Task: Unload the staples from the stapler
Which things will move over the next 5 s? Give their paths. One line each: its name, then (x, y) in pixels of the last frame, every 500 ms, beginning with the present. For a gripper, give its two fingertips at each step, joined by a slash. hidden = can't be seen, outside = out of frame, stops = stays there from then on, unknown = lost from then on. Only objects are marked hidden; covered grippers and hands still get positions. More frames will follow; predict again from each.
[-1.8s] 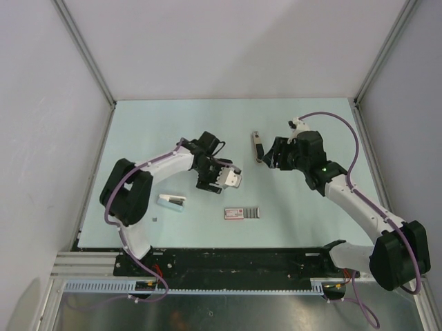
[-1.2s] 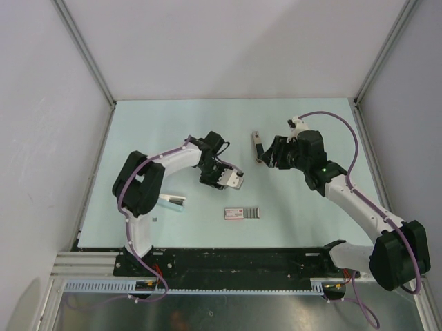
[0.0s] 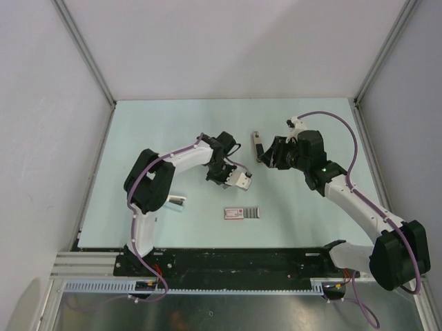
small grey staple strip: hidden hidden (249, 136) (245, 130) (244, 129) (245, 135) (245, 135) (246, 139) (246, 146) hidden hidden
robot's left gripper: (221, 183)/(220, 184) (226, 162)/(226, 163) (240, 133)/(240, 134) (245, 116)/(245, 116) (245, 123)/(245, 123) (247, 128)/(246, 129) (248, 131)/(247, 131) (247, 131)/(247, 132) (239, 123)/(243, 128) (206, 141)/(222, 150) (191, 153)/(209, 163)
robot's right gripper: (260, 157)/(268, 157) (261, 152)/(272, 152) (251, 151)/(261, 146) (252, 147)/(257, 138) (252, 139)/(255, 134) (245, 136)/(247, 133) (242, 136)/(243, 134) (243, 137)/(244, 137) (243, 150)/(244, 150) (239, 194)/(241, 193) (247, 215)/(250, 215)

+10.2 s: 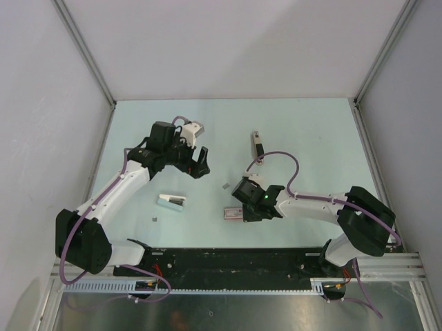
robot's left gripper: (192, 159)/(209, 170) (193, 161)/(210, 172) (194, 162)/(210, 174) (218, 176)/(230, 191) (224, 176)/(233, 187) (226, 177)/(233, 188) (226, 179)/(233, 189) (228, 180)/(235, 189) (227, 180)/(234, 188) (227, 180)/(232, 187) (224, 181)/(230, 188)
robot's right gripper: (247, 218)/(247, 218) (246, 216)/(246, 216) (243, 204)/(247, 204) (267, 180)/(278, 183) (272, 180)/(282, 182) stops

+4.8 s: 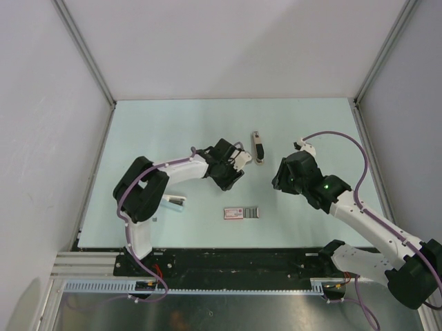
small grey staple strip: hidden hidden hidden hidden (245, 123) (245, 131) (243, 134) stops
robot's left gripper: (224, 180)/(230, 188) (226, 183)/(230, 189) (228, 187)/(229, 188) (246, 150)/(246, 151) (249, 119)/(250, 119) (248, 123)/(248, 122) (246, 129)/(246, 129) (246, 129)/(246, 128) (246, 129)/(246, 128) (247, 129)/(247, 129) (247, 132)/(247, 132)
robot's right gripper: (274, 181)/(282, 183) (274, 181)/(282, 183) (274, 181)/(282, 183) (263, 172)/(272, 173) (251, 152)/(262, 148) (252, 136)/(258, 130) (246, 132)/(251, 129) (242, 132)/(246, 131) (238, 136)/(241, 135) stops

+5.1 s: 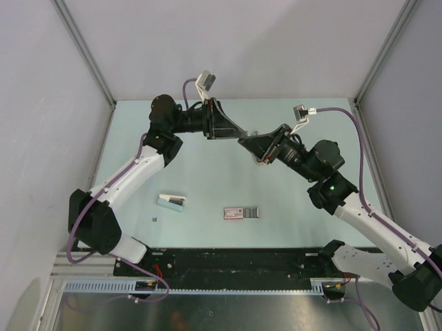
small grey staple strip: (244, 137) (251, 158) hidden hidden hidden hidden hidden hidden hidden hidden (251, 213)
robot's left gripper: (248, 134)/(247, 134) (239, 131)/(242, 132) (220, 157)/(232, 164) (212, 169)/(223, 178) (212, 172)/(222, 181) (213, 173)/(223, 181) (213, 173)/(223, 182) (213, 173)/(223, 182) (214, 174)/(224, 183) (214, 176)/(224, 185) (215, 177)/(224, 187)
robot's right gripper: (240, 138)/(241, 138) (248, 156)/(250, 156) (251, 203)/(253, 203) (252, 218)/(254, 218) (253, 216)/(256, 216) (254, 218)/(257, 218) (252, 215)/(255, 215) (252, 215)/(255, 215) (252, 216)/(255, 216) (250, 217)/(256, 216) (249, 211)/(253, 211)

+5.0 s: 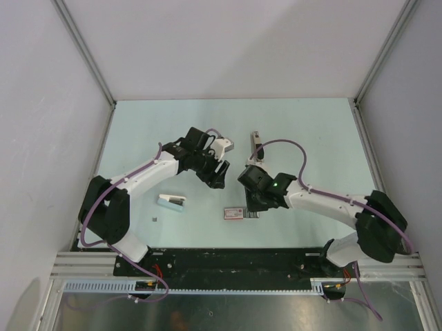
robot's left gripper: (215, 177)/(224, 187) (215, 178)/(225, 187) (215, 178)/(225, 187) (215, 177)/(224, 187) (215, 177)/(224, 187) (214, 177)/(224, 189) (213, 193)/(219, 207) (217, 197)/(221, 211) stops
robot's right gripper: (249, 209)/(253, 209) (252, 208)/(252, 208) (251, 215)/(251, 215) (251, 216)/(251, 216) (250, 216)/(250, 216) (252, 201)/(254, 201) (263, 214)/(267, 215) (259, 213)/(262, 214) (258, 213)/(260, 214) (258, 214)/(259, 215) (253, 216)/(253, 216)

